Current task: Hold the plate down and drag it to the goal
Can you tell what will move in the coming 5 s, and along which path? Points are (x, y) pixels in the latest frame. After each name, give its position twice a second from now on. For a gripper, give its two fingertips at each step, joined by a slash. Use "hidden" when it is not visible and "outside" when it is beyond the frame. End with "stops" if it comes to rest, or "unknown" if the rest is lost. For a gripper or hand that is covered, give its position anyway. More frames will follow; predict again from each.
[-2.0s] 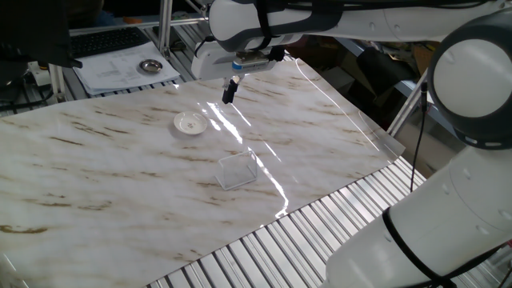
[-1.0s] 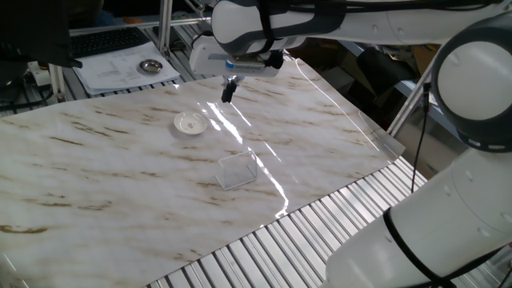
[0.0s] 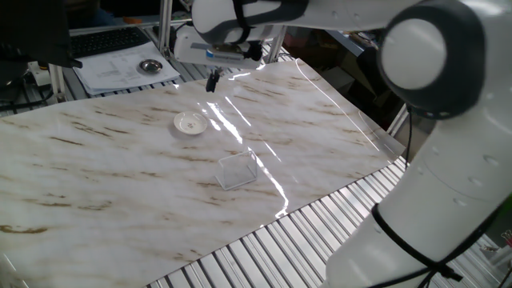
robot gripper: (208, 91)/(212, 92) (202, 83)/(206, 84) (202, 84)/(206, 84) (202, 84)/(206, 85) (196, 86)/(200, 87) (190, 88)/(194, 89) (185, 92)/(189, 93) (181, 100)/(185, 101) (180, 106)/(184, 107) (184, 114)/(188, 114) (186, 121)/(190, 122)

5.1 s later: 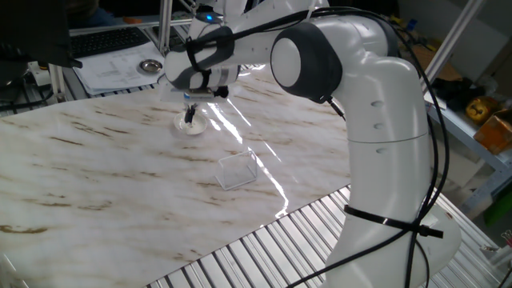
robot gripper: (186, 122)/(190, 123) (189, 127)/(193, 128) (192, 132)/(196, 133) (194, 136)/(198, 137) (196, 134)/(200, 135) (194, 130)/(198, 131) (191, 124)/(195, 125) (187, 114)/(191, 115) (183, 104)/(187, 105) (181, 104)/(185, 105) (180, 106)/(184, 107)

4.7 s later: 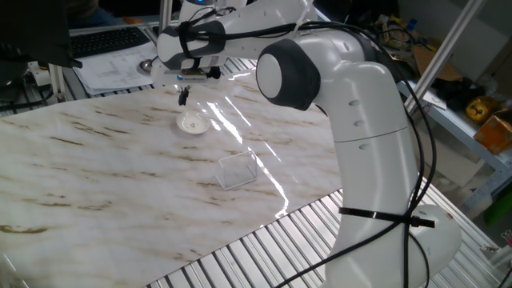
small white plate: (193, 122) (193, 122) (193, 122) (195, 126) (198, 130) (202, 136) (206, 141) (209, 145) (212, 148) (213, 149) (215, 151)
robot gripper: (180, 105)/(184, 106) (179, 107)/(183, 108) (179, 111)/(183, 111) (181, 114)/(185, 115) (184, 119)/(188, 120) (188, 125)/(192, 125) (193, 129)/(197, 130) (196, 133)/(200, 133) (197, 136)/(201, 136) (195, 138)/(199, 138) (197, 142)/(201, 142)

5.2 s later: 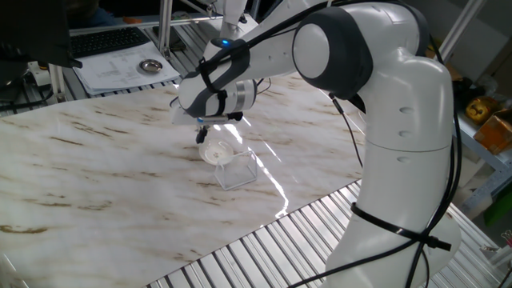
small white plate: (216, 152) (219, 154) (219, 154) (219, 154) (219, 154) (221, 156) (225, 159) (230, 163) (234, 165) (239, 168) (239, 168)
robot gripper: (198, 143)/(202, 143) (201, 145)/(205, 145) (201, 145)/(205, 145) (201, 145)/(205, 145) (201, 146)/(205, 146) (201, 148)/(205, 148) (203, 152)/(207, 153) (207, 157)/(211, 158) (210, 161)/(214, 162) (214, 165)/(218, 166) (211, 160)/(215, 161)

